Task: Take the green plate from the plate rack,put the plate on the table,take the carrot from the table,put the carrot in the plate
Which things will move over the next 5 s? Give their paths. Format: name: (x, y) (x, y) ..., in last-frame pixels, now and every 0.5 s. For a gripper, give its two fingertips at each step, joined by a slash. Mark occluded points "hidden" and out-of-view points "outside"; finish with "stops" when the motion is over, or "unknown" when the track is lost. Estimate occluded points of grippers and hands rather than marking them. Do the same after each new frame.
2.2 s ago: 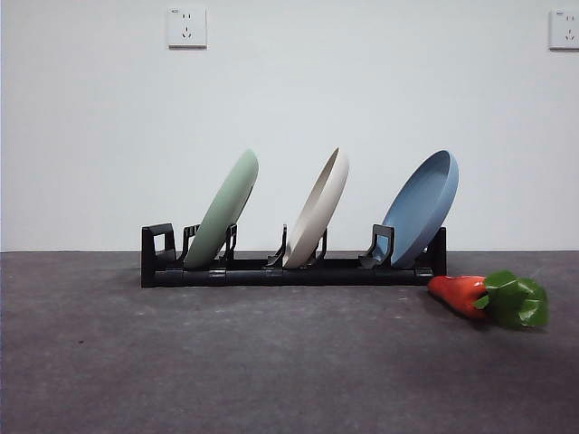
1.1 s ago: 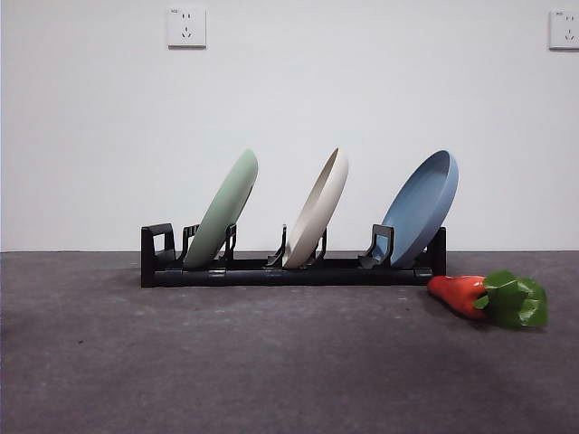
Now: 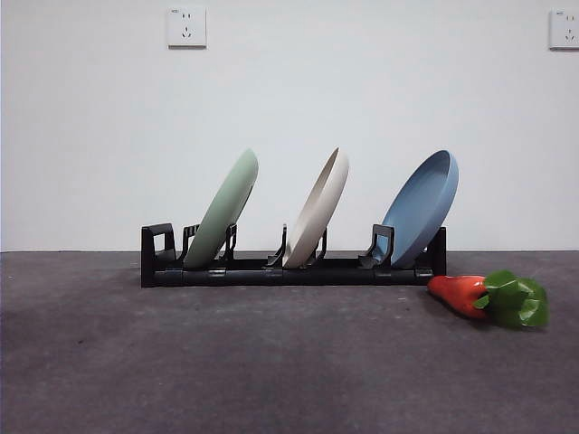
green plate: (222, 208) (222, 208) (222, 208) (222, 208) (223, 207) (223, 152) (239, 87) (268, 171) (285, 286) (287, 310) (287, 310)
left gripper: outside (66, 26)/(114, 2) (184, 117)/(234, 90) (222, 171)/(266, 160) (237, 181)/(257, 180) (239, 110)/(246, 112) (266, 40)/(273, 44) (302, 152)/(309, 160) (311, 303)/(319, 317) (314, 276)/(341, 301) outside

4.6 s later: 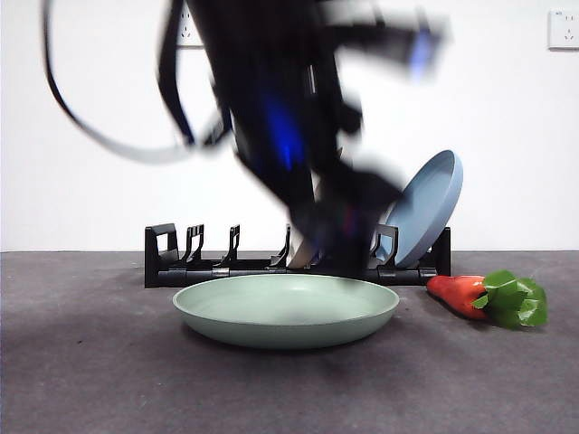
carrot with green leaves: (489, 298) (489, 298) (490, 284) (479, 268) (308, 245) (314, 296) (313, 300) stops
right gripper: outside (449, 181)/(522, 210) (454, 232)/(510, 242) (447, 278)/(487, 269) (274, 253)/(311, 246) (276, 305)/(325, 293) (284, 234)/(375, 242) (350, 93)/(447, 142) outside outside outside

